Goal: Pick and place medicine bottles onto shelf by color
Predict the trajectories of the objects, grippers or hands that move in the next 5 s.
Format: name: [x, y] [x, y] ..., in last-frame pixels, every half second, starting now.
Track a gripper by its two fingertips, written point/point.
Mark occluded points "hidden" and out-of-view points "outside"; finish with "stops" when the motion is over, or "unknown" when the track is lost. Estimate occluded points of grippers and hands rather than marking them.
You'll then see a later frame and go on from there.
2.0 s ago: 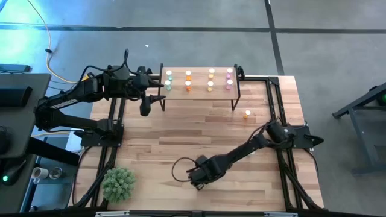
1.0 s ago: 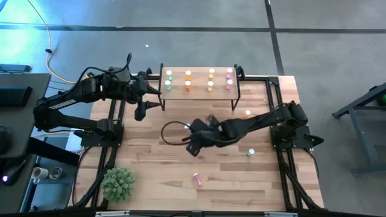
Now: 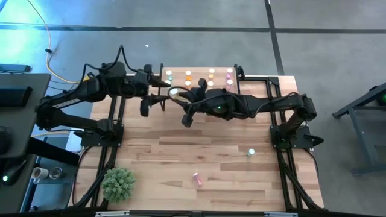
yellow medicine bottle with white cap: [176, 94] [177, 86] [177, 85] [177, 85] [176, 84] [182, 86] [192, 92] [195, 93] [196, 92] [197, 92] [199, 90]
robot's left gripper: [171, 87]/[170, 97] [177, 81]/[178, 91] [181, 81]/[181, 89] [181, 83]/[181, 88] [181, 83]/[181, 87] [184, 84]/[184, 89] [194, 91]/[194, 95] [196, 92]/[197, 96] [198, 93]/[199, 97] stops
robot's right gripper: [174, 99]/[176, 95] [175, 91]/[177, 87] [175, 90]/[177, 86] [175, 90]/[177, 86] [178, 95]/[181, 88] [200, 81]/[204, 74] [197, 85]/[199, 78] [195, 95]/[196, 87] stops

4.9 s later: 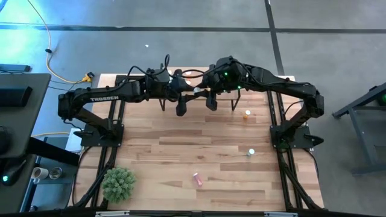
yellow medicine bottle with white cap: [197, 92] [208, 83] [226, 74] [215, 93] [212, 93] stops
robot's left gripper: [198, 91]/[199, 96] [193, 82]/[196, 92] [186, 76]/[190, 86] [186, 77]/[189, 87] stops
robot's right gripper: [195, 94]/[196, 89] [203, 84]/[204, 80] [227, 72]/[229, 67] [212, 93]/[214, 90] [207, 95]/[209, 92] [208, 91]/[210, 88] [207, 93]/[209, 89] [208, 90]/[210, 87] [208, 91]/[210, 87] [208, 92]/[210, 89] [208, 94]/[210, 91]

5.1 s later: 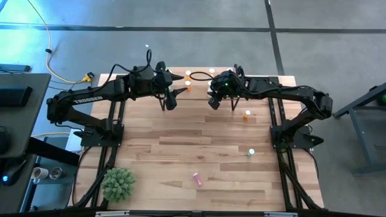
robot's left gripper: [184, 78]/[187, 88] [184, 78]/[187, 88] [184, 78]/[187, 88] [184, 78]/[187, 88] [184, 78]/[187, 88] [184, 78]/[187, 88] [184, 79]/[187, 88] [180, 78]/[183, 88] [167, 81]/[170, 91] [160, 89]/[162, 99] [158, 91]/[160, 101]
robot's right gripper: [208, 94]/[210, 91] [208, 94]/[210, 90] [208, 94]/[211, 89] [207, 94]/[211, 89] [207, 92]/[210, 86] [209, 94]/[212, 89] [220, 116]/[224, 111] [219, 131]/[223, 126] [199, 134]/[201, 130] [194, 137]/[196, 132] [197, 164]/[201, 159]

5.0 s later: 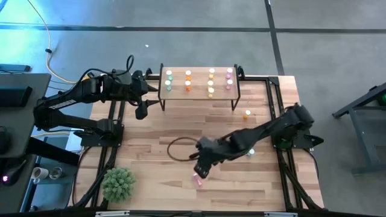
pink medicine bottle with white cap: [197, 180] hidden hidden hidden hidden hidden [179, 137] [177, 113] [179, 94] [181, 84] [181, 82]
robot's left gripper: [158, 91]/[160, 101] [158, 91]/[160, 101] [158, 91]/[160, 101] [158, 91]/[160, 101] [158, 91]/[160, 101] [155, 95]/[157, 104] [157, 100]/[157, 110] [160, 99]/[160, 109] [169, 88]/[169, 98] [183, 81]/[183, 92] [187, 78]/[187, 89]
robot's right gripper: [197, 164]/[201, 159] [198, 175]/[203, 170] [195, 181]/[200, 176] [198, 184]/[203, 180] [201, 184]/[203, 182] [194, 172]/[196, 170] [181, 144]/[183, 141] [177, 119]/[179, 116] [179, 97]/[180, 93] [180, 89]/[181, 85] [180, 88]/[182, 85]

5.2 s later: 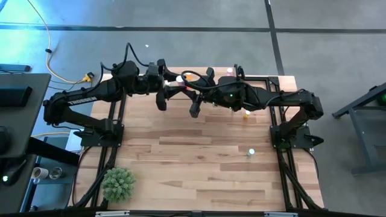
pink medicine bottle with white cap: [180, 82] [180, 80] [180, 77] [180, 77] [183, 83] [196, 89] [198, 88] [199, 86] [201, 83] [203, 80] [211, 80]
robot's left gripper: [186, 77]/[187, 86] [186, 79]/[187, 84] [186, 79]/[187, 83] [183, 74]/[185, 78] [184, 82]/[186, 86] [198, 87]/[200, 92] [202, 87]/[203, 91] [203, 85]/[204, 89] [203, 85]/[204, 89] [202, 84]/[204, 92] [197, 77]/[200, 86]
robot's right gripper: [180, 88]/[182, 85] [180, 88]/[182, 85] [180, 90]/[183, 84] [196, 87]/[200, 79] [195, 80]/[197, 70] [197, 87]/[197, 77] [197, 90]/[197, 80] [197, 89]/[197, 81] [197, 87]/[197, 83] [197, 86]/[197, 81] [218, 66]/[219, 61]

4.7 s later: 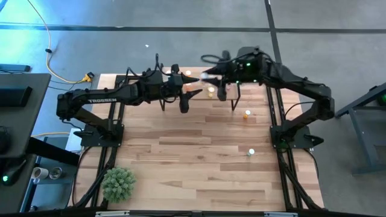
pink medicine bottle with white cap: [204, 78] [216, 80] [229, 82] [231, 86] [231, 89] [230, 93] stops
robot's right gripper: [201, 80]/[202, 75] [228, 62]/[230, 57] [230, 77]/[233, 74] [228, 89]/[231, 86] stops

